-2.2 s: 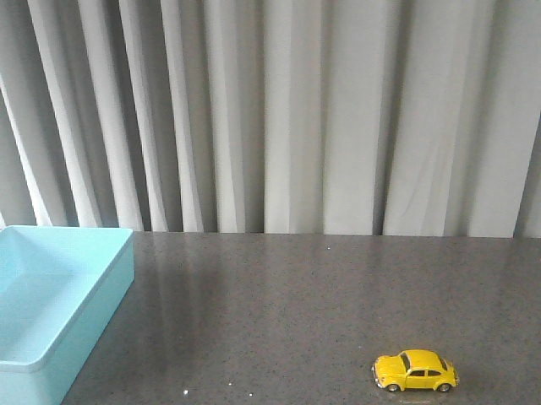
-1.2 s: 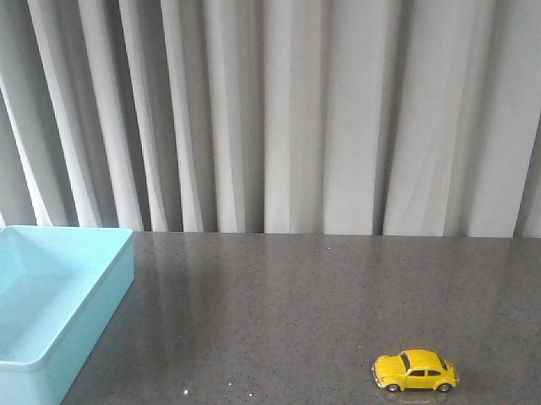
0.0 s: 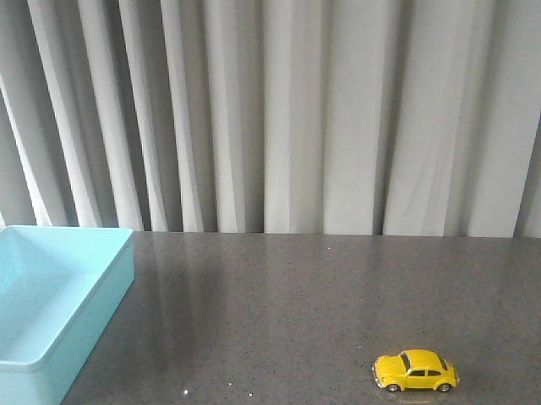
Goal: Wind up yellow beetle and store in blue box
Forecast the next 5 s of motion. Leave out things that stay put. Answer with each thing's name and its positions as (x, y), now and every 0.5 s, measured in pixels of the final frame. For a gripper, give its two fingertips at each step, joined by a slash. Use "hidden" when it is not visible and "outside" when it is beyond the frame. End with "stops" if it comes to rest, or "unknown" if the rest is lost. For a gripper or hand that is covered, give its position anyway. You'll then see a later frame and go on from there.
yellow toy beetle car: (415, 371) (415, 371) (415, 371) (415, 371) (415, 371) (415, 371) (414, 371) (411, 372) (434, 369) (448, 369) (462, 370)
robot's right gripper: outside outside outside outside outside (441, 360)/(488, 360) (412, 357)/(455, 358) (402, 369)/(442, 372) (432, 366)/(472, 372) (506, 369)/outside (504, 320)/outside

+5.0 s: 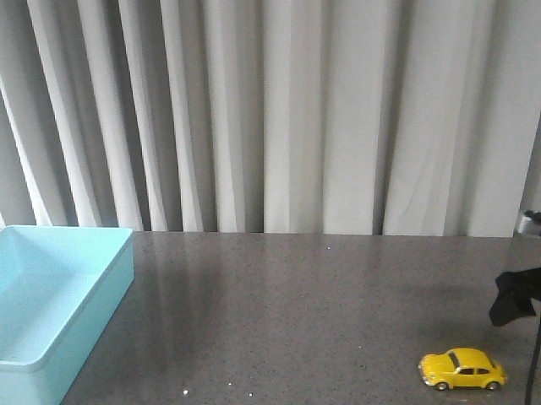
yellow toy beetle car: (462, 370) (266, 373) (130, 378) (128, 378) (128, 378) (128, 378) (130, 379) (143, 375) (134, 338) (70, 285) (29, 294)
robot's left gripper: outside outside outside (24, 351)/(51, 375) (103, 338)/(115, 368) (124, 353)/(128, 384) (129, 365)/(131, 396) (130, 368)/(132, 393) (136, 326)/(142, 349) (39, 268)/(60, 280) (9, 292)/(34, 297)
robot's right gripper: (504, 320)/outside (479, 244)/(529, 242) (469, 355)/(526, 350) outside outside outside outside outside outside outside outside

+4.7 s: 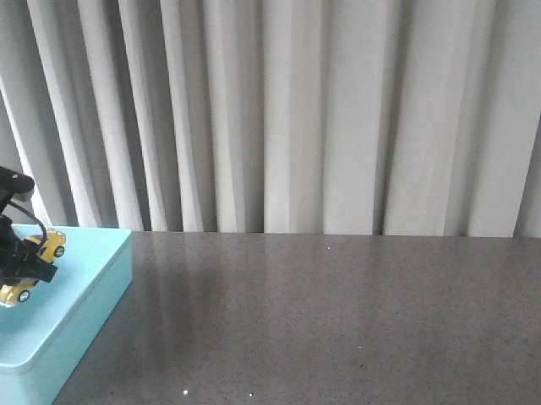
yellow toy beetle car: (31, 267) (29, 301) (30, 316) (32, 324) stops
robot's left gripper: (11, 264)/(36, 272) (10, 307)/(35, 310) (13, 316)/(37, 318) (11, 314)/(40, 317) (9, 313)/(38, 316) outside/(9, 267) outside outside outside outside outside

